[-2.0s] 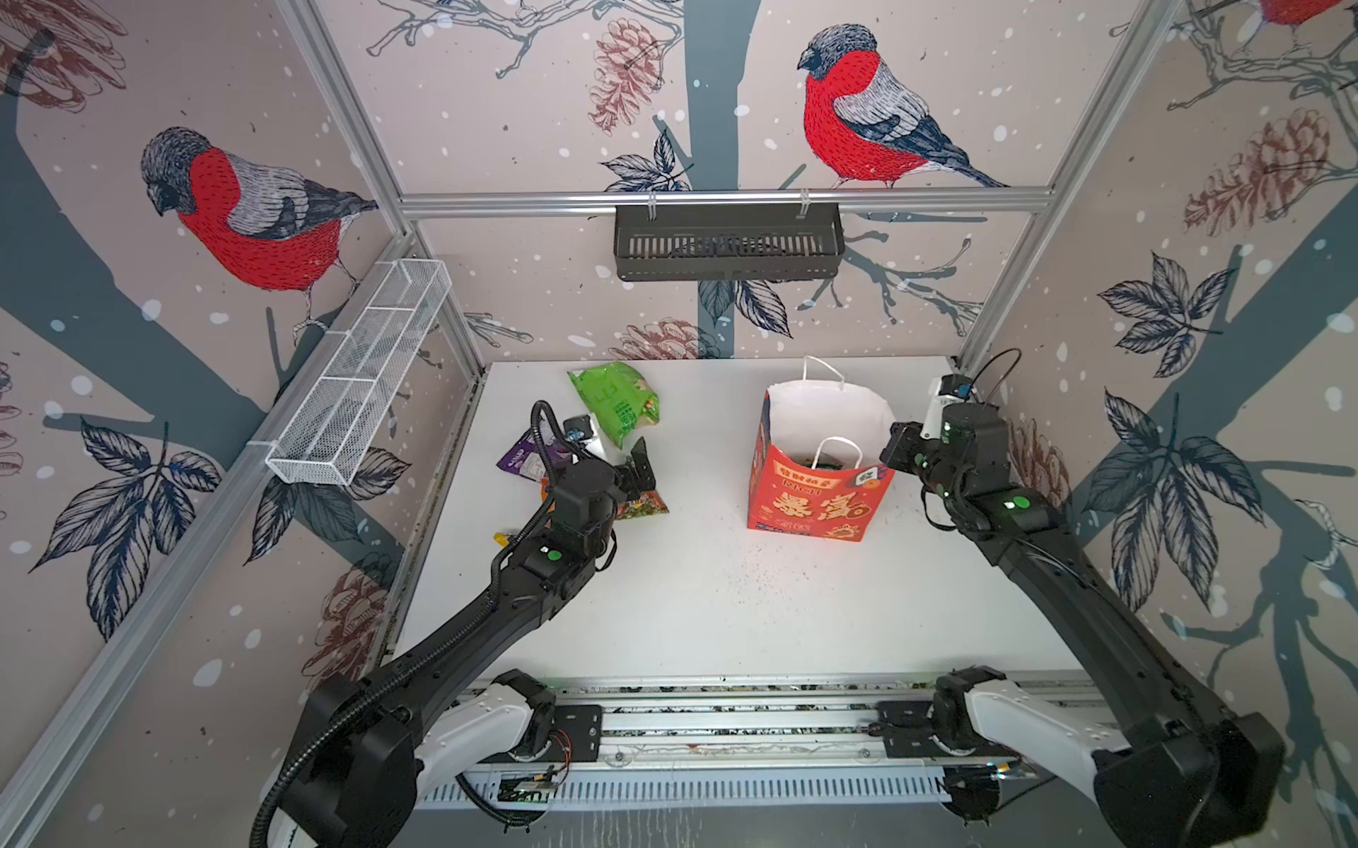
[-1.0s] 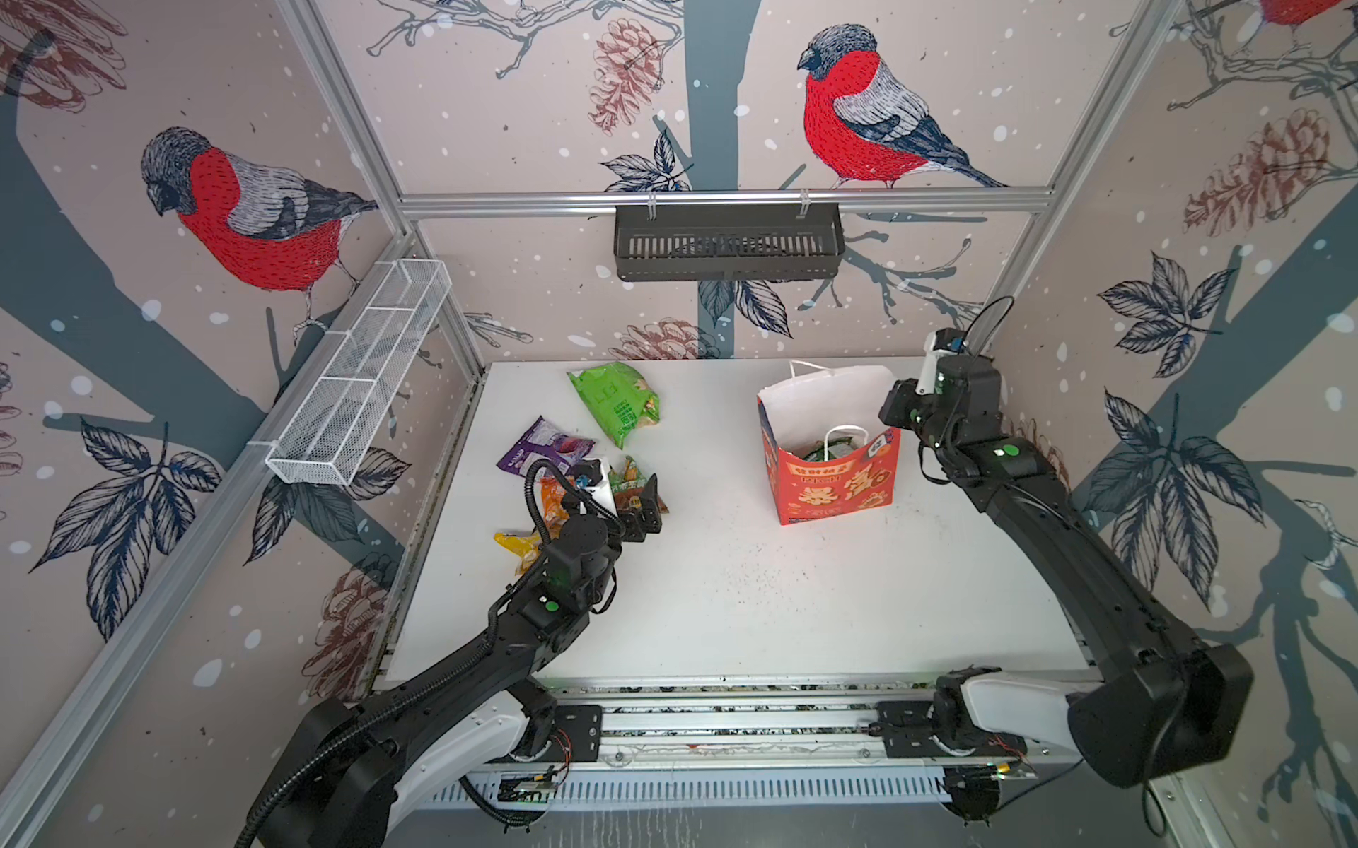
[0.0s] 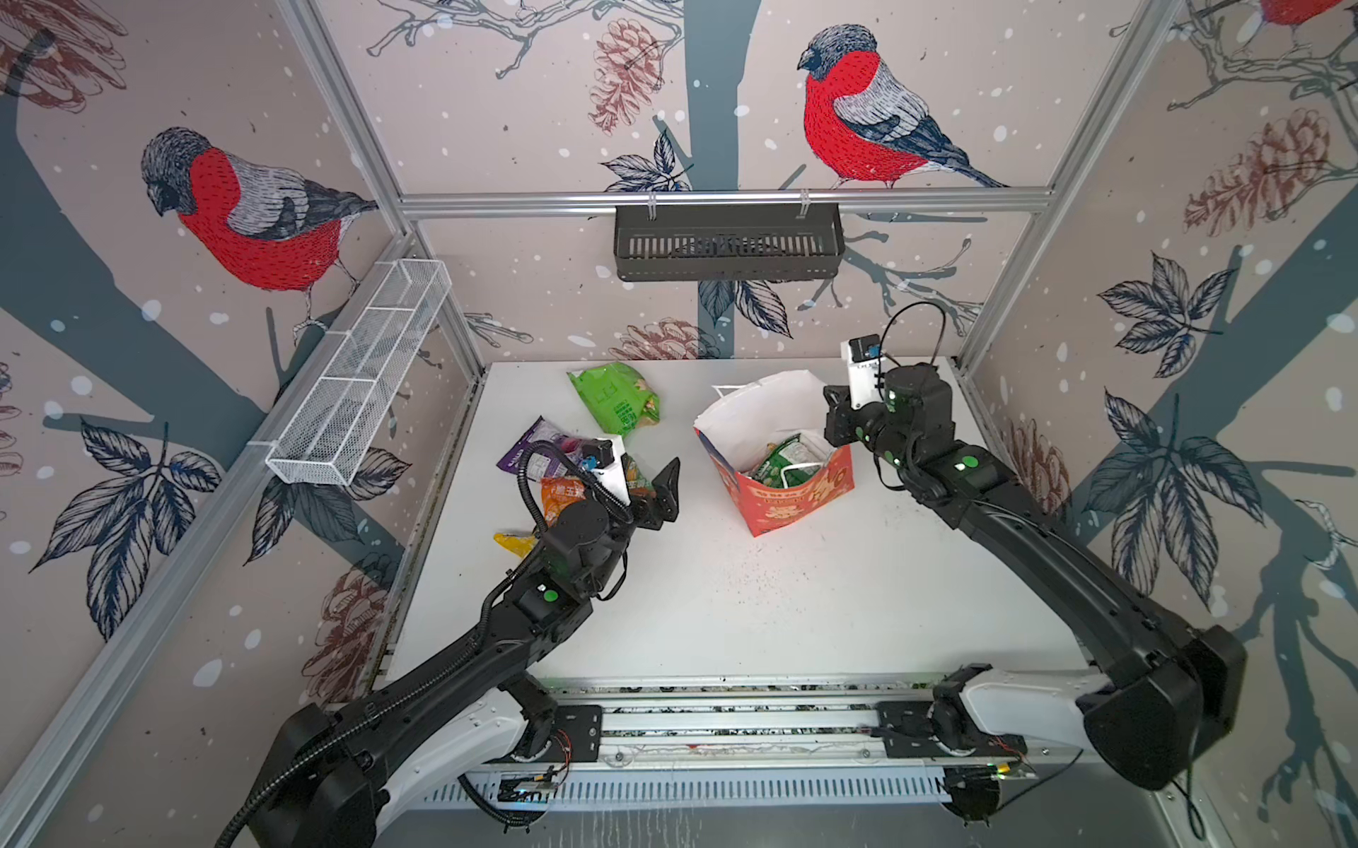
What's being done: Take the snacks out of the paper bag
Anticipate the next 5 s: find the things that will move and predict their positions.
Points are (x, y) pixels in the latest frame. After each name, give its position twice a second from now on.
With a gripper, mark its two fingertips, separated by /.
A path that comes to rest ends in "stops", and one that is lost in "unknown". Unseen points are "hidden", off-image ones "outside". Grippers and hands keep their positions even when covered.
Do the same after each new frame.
robot's left gripper: (628, 455)/(677, 460) (683, 415)/(722, 425) (730, 418)/(771, 437) (743, 417)/(779, 433) (766, 424)/(796, 436) (757, 434)/(786, 446) (750, 436)/(777, 449) (767, 448)/(788, 464) (772, 453)/(795, 471) (773, 445)/(797, 462) (766, 460)/(787, 476)
robot's right gripper: (824, 391)/(825, 390) (819, 398)/(821, 397) (812, 385)/(813, 384) (813, 385)/(814, 384) (820, 386)/(821, 386) (824, 388)/(825, 388) (837, 388)/(838, 388) (852, 392)/(853, 392) stops

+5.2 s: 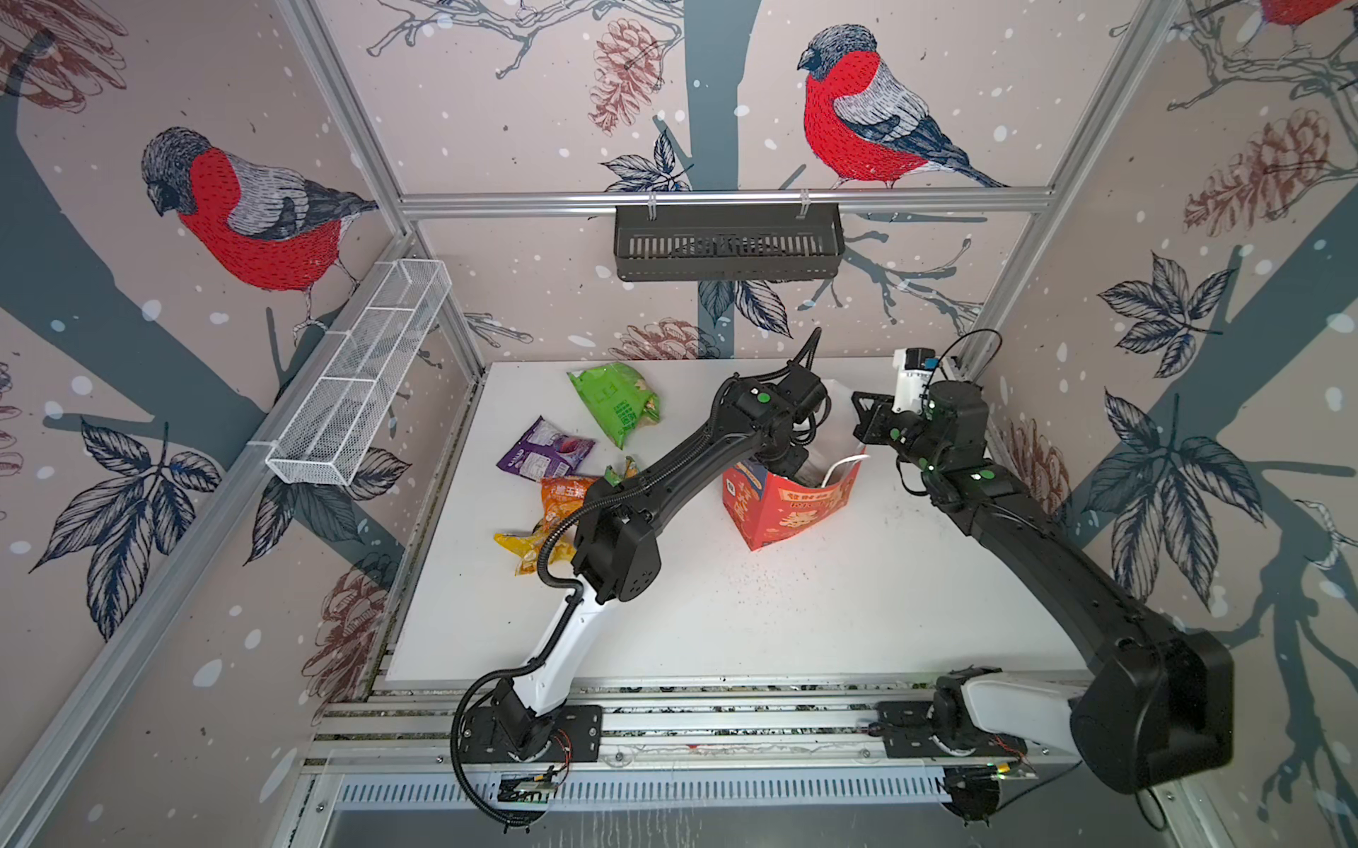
robot's left gripper: (768, 461)/(785, 473) (774, 467)/(776, 468) (773, 462)/(784, 470) (785, 468)/(801, 482) (771, 475)/(794, 494) (772, 478)/(790, 491) (779, 482)/(787, 487) (782, 477)/(784, 478) (779, 446)/(782, 447) (774, 409)/(776, 410) (777, 407)/(790, 414)

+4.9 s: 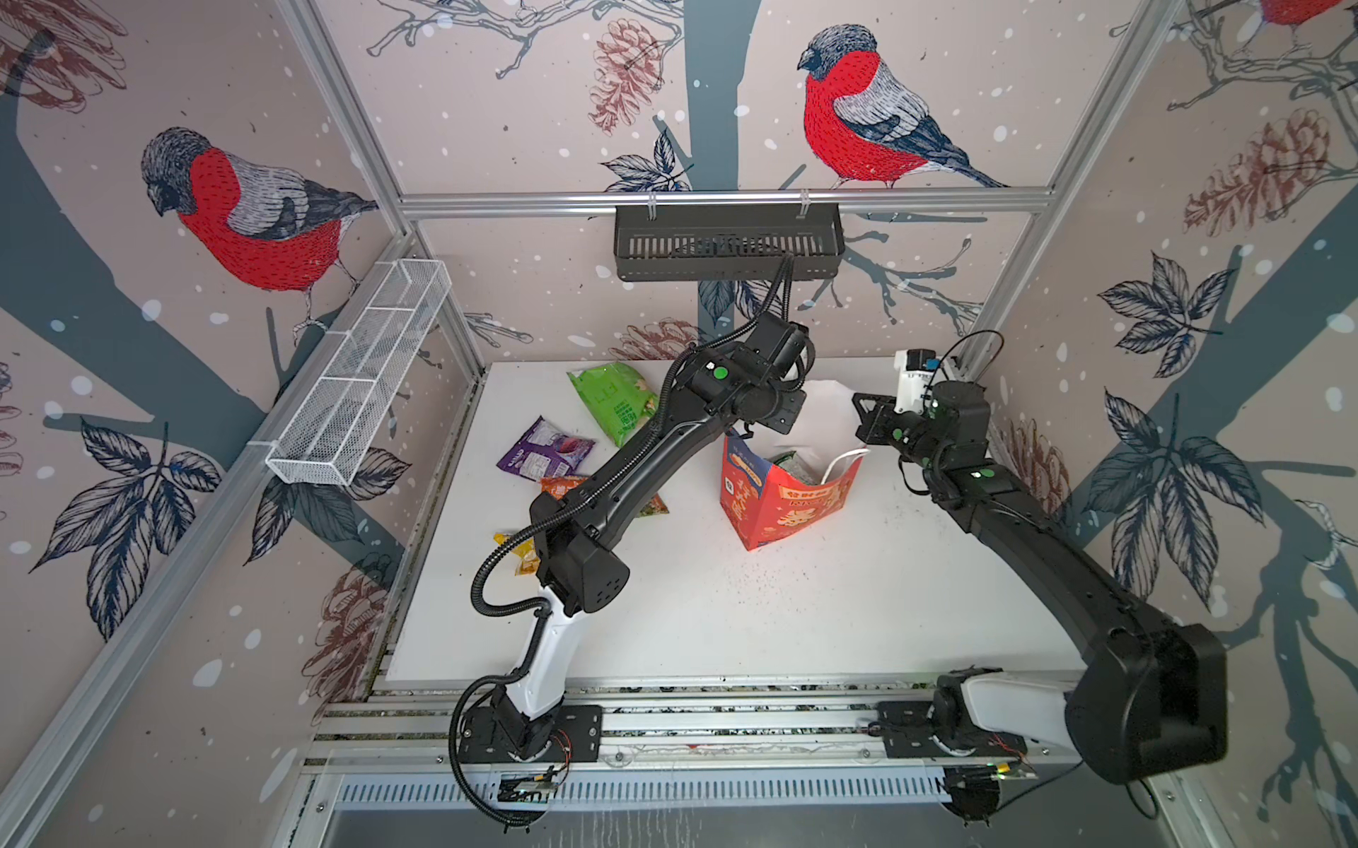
red paper bag: (791, 464) (782, 473) (772, 481) (774, 473) (777, 464) (774, 484) stops
green and yellow snack packet: (789, 469) (795, 476) (800, 483) (796, 485) (798, 477) (800, 486) (798, 497) (797, 497) (800, 494) (800, 492) (790, 497)
orange snack packet: hidden hidden (768, 511) (774, 515) (779, 511) (779, 517) (783, 519) (784, 518) (789, 513) (785, 511) (788, 491)
robot's left gripper: (780, 405)/(782, 406) (782, 417)/(802, 429) (763, 455)/(782, 467) (751, 487)/(769, 499) (754, 486)/(770, 497) (758, 496)/(779, 513) (747, 483)/(779, 503) (751, 472)/(786, 490) (768, 472)/(775, 475) (758, 471)/(759, 472) (751, 469)/(753, 470)
robot's right gripper: (854, 397)/(855, 397) (837, 379)/(838, 379) (807, 403)/(808, 402) (807, 394)/(808, 394) (805, 386)/(806, 385) (798, 408)/(799, 407) (791, 426)/(791, 425) (789, 429)/(790, 428) (795, 426)/(796, 425) stops

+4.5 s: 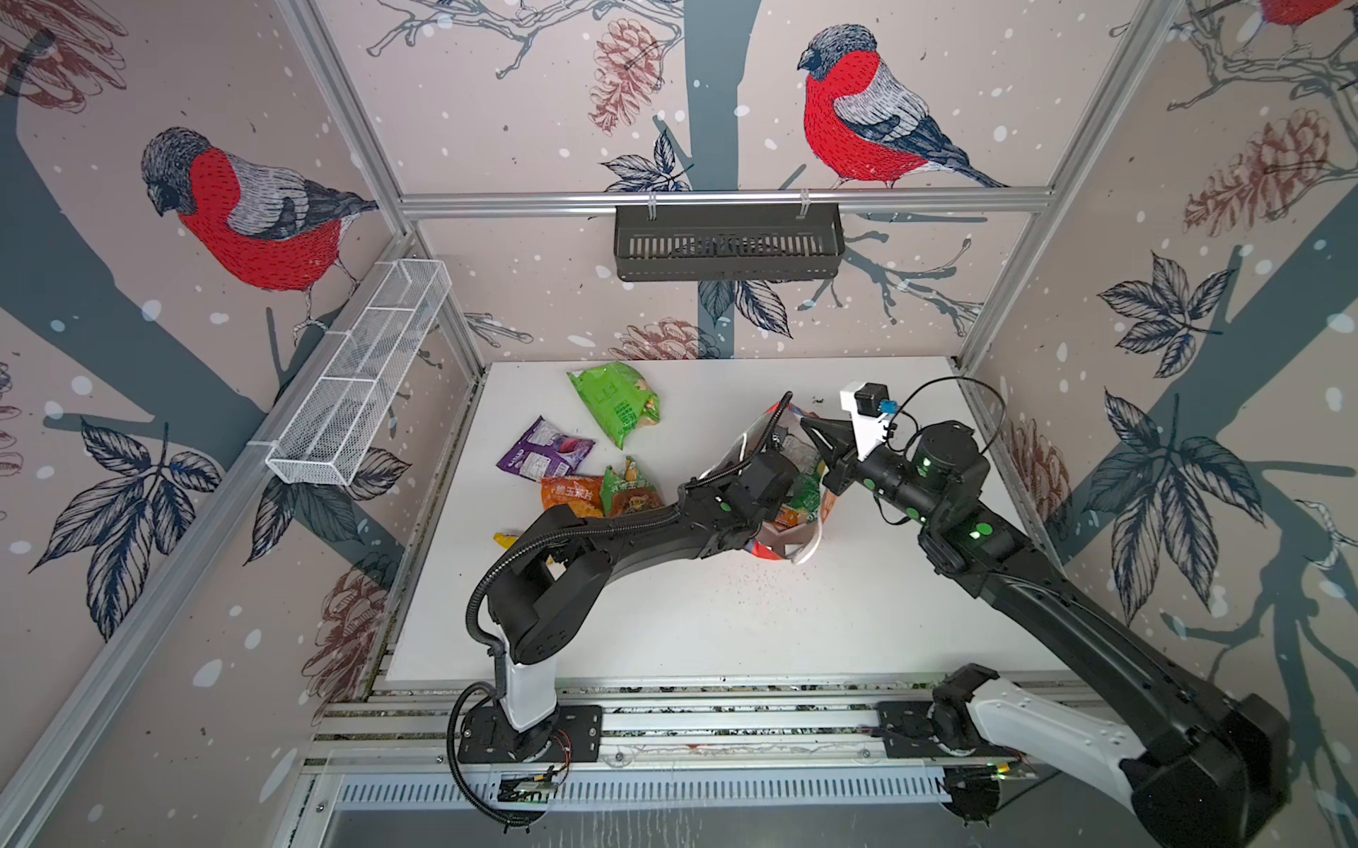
red paper bag: (779, 483) (775, 482) (772, 481) (774, 481) (790, 478) (782, 475) (763, 473) (749, 473) stops
green and yellow snack packet: (800, 492) (790, 497) (781, 502) (784, 506) (792, 497) (782, 495) (763, 495) (747, 498) (743, 500) hidden (760, 500)
orange snack packet: (785, 511) (788, 491) (791, 471) (791, 471) (800, 462) hidden hidden hidden hidden hidden hidden
robot's left gripper: (758, 471)/(759, 472) (751, 469)/(753, 470) (747, 453)/(748, 454) (735, 457)/(776, 473) (753, 453)/(773, 460) (755, 455)/(756, 455) (743, 442)/(745, 442) (745, 435)/(746, 435) (747, 422)/(754, 424) (730, 452)/(767, 464) (736, 471)/(773, 485)

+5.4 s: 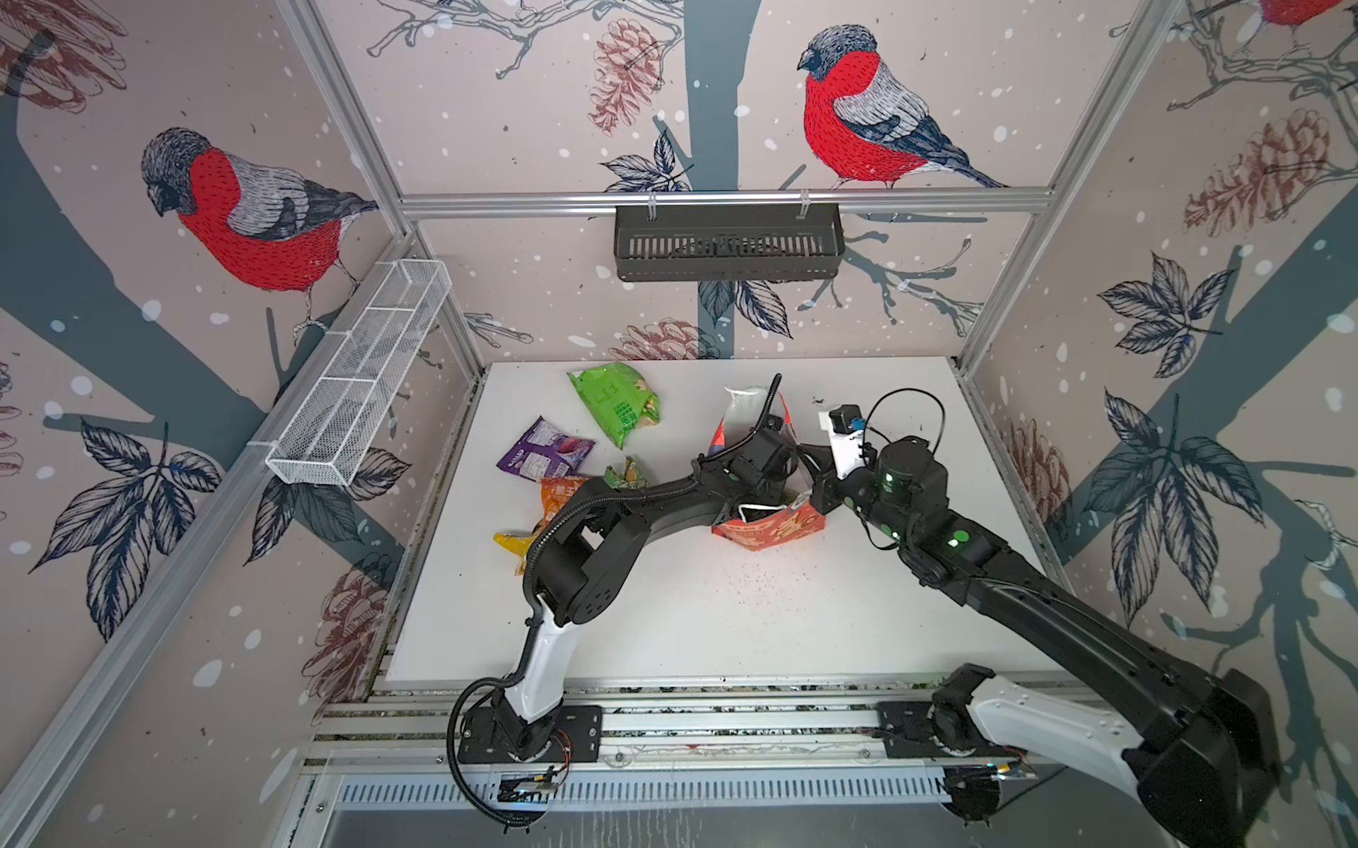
red paper bag: (764, 477) (751, 462) (755, 464) (755, 463) (755, 462) (757, 464) (762, 464) (779, 462) (798, 457) stops
green and yellow snack packet: hidden (755, 490) (760, 479) (758, 469) (755, 458) (755, 450) (754, 445) (748, 435) (719, 418) (654, 431) (610, 459)
orange snack packet: hidden hidden hidden hidden (745, 490) (753, 485) (761, 481) (778, 474) (797, 468) (808, 465) hidden
robot's left gripper: (762, 472)/(764, 473) (755, 451)/(760, 452) (755, 437)/(760, 439) (753, 423)/(758, 424) (752, 416)/(757, 418) (754, 406)/(759, 407) (752, 400)/(757, 401) (737, 390)/(743, 392) (720, 372)/(726, 373) (633, 381)/(638, 380) (585, 423)/(590, 421)
robot's right gripper: (797, 449)/(798, 448) (803, 437)/(804, 437) (808, 439)/(809, 438) (809, 439)/(810, 438) (810, 436)/(811, 435) (814, 435)/(815, 435) (820, 434)/(821, 434) (842, 425)/(843, 425) (868, 423)/(869, 423) (886, 421)/(887, 421) (883, 422)/(885, 422)

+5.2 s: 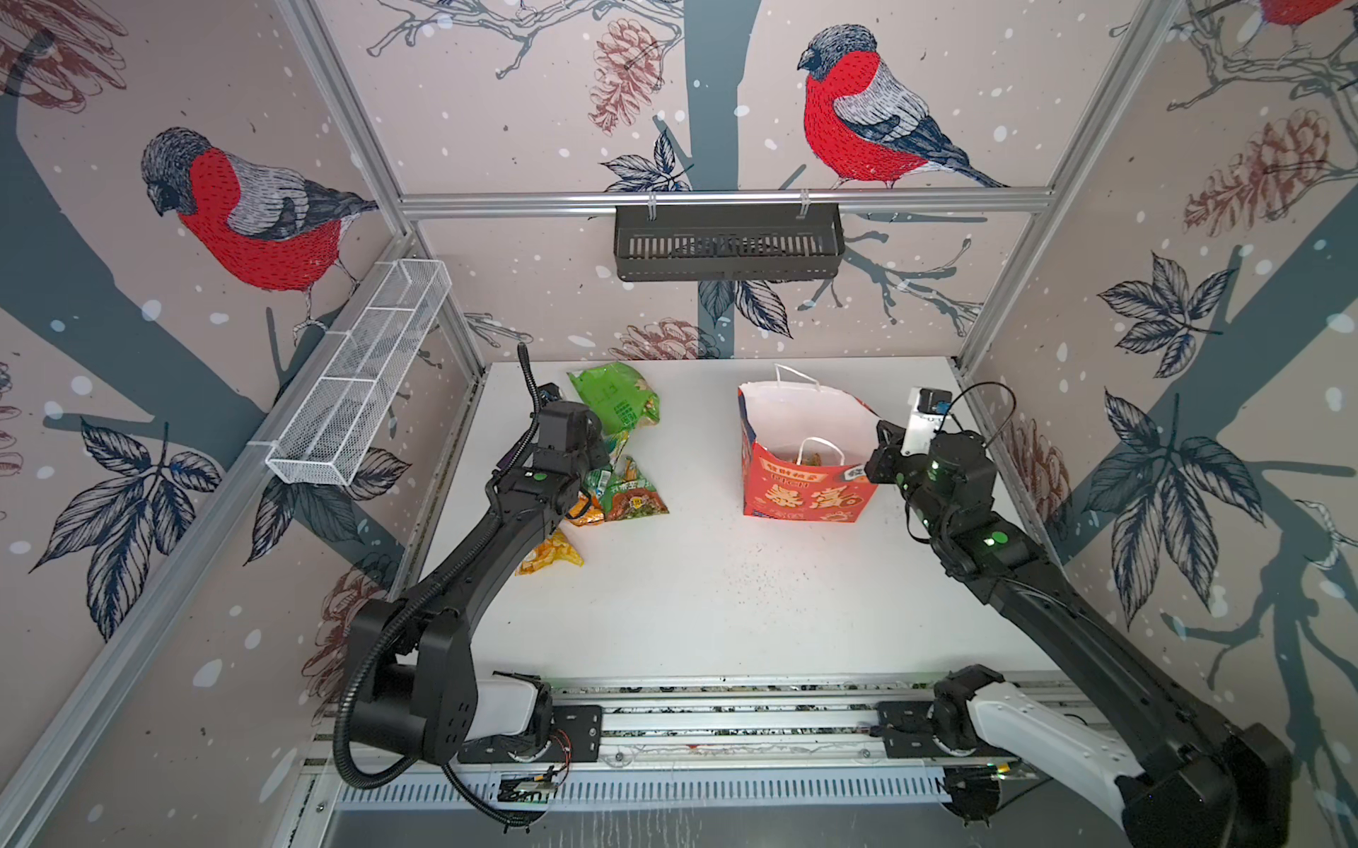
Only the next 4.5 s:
red paper bag: (806, 452) (802, 449) (803, 448) (803, 437) (811, 420) (786, 437) (784, 448) (789, 456) (794, 459) (801, 456)
robot's left gripper: (579, 438)/(584, 436) (583, 438)/(590, 436) (582, 423)/(617, 412) (613, 392)/(652, 387) (644, 400)/(682, 399) (704, 443)/(739, 453) (720, 473)/(751, 486) (734, 492)/(764, 505) (745, 499)/(775, 513) (757, 493)/(787, 506)
robot's right gripper: (879, 424)/(881, 424) (870, 422)/(871, 422) (867, 415)/(868, 415) (861, 376)/(862, 376) (841, 350)/(843, 350) (816, 385)/(817, 384) (822, 403)/(823, 403) (819, 417)/(821, 417) (817, 417)/(818, 416) (797, 421)/(821, 409)

